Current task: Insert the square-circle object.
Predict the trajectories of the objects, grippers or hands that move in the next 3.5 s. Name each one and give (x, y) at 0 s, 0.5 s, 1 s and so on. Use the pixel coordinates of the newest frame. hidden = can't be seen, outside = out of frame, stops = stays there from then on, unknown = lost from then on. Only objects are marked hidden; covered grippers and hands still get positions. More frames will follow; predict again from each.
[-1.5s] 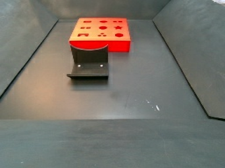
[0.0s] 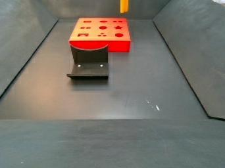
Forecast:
yellow two-pronged square-circle peg: (124, 5) (122, 6) (121, 7) (118, 7) (118, 8) (118, 9) stops

